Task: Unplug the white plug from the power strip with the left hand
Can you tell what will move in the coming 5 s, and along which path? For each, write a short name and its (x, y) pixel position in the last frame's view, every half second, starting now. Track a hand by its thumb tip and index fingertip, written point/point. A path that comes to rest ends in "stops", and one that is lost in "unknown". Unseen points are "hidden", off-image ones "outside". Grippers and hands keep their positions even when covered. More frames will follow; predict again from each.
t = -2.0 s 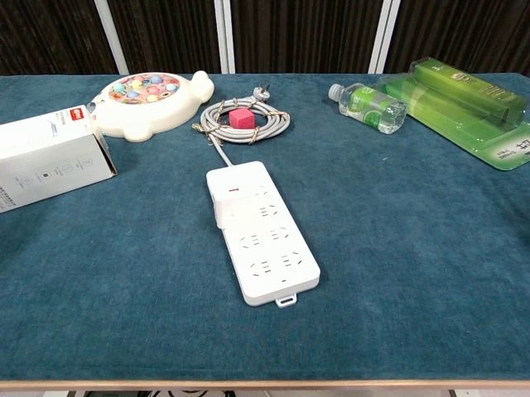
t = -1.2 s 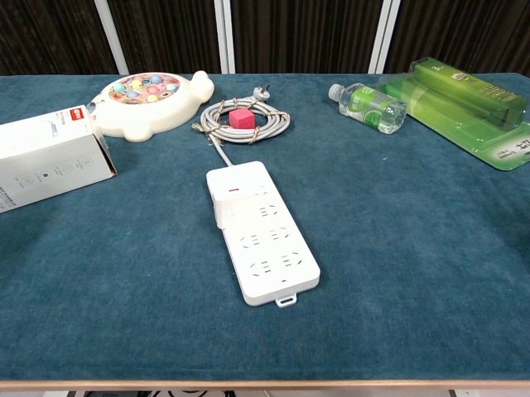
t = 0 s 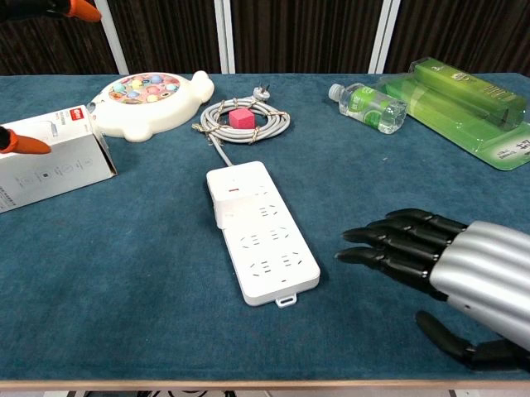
left robot hand: (50, 150)/(100, 17) (134, 154)/(197, 35) (174, 178)/(240, 72) (194, 203)/(255, 117) (202, 216)/(257, 149) (209, 231)/(259, 181) (213, 239)/(257, 196) (217, 237)/(255, 198) (223, 235)/(254, 202) (225, 236)/(255, 204) (227, 235)/(258, 200)
right robot hand: (418, 314)/(335, 256) (344, 329)/(272, 277) (314, 318)/(251, 270) (305, 321)/(243, 270) (306, 323)/(245, 271) (312, 321)/(252, 270) (320, 317)/(260, 266) (323, 315)/(263, 264) (325, 313)/(266, 262) stops

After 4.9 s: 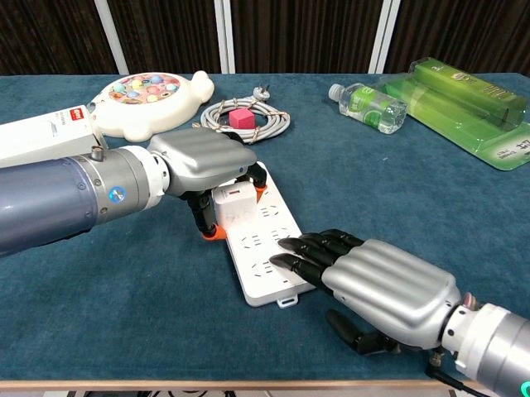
white plug: (235, 205) (239, 203) (246, 202) (244, 205) (236, 209) (227, 209) (234, 208) (236, 201) (217, 170) (190, 158) (157, 176)
white power strip: (264, 234) (266, 233) (268, 236) (266, 240) (261, 243) (253, 245) (257, 245) stops
left robot hand: (226, 236)/(257, 202) (229, 232)/(261, 194) (235, 230)/(268, 189) (241, 230)/(267, 194) (236, 234)/(259, 200) (229, 232)/(251, 199) (235, 228)/(257, 196) (238, 220)/(257, 187) (222, 188)/(239, 157) (196, 173)/(211, 143) (152, 175)/(171, 146)
right robot hand: (328, 312)/(269, 260) (327, 313)/(270, 258) (326, 316)/(269, 259) (323, 321)/(266, 264) (321, 324)/(262, 268) (316, 329)/(254, 271) (316, 332)/(255, 274) (319, 327)/(258, 269) (322, 291)/(263, 235) (345, 231)/(291, 175) (408, 164)/(361, 103)

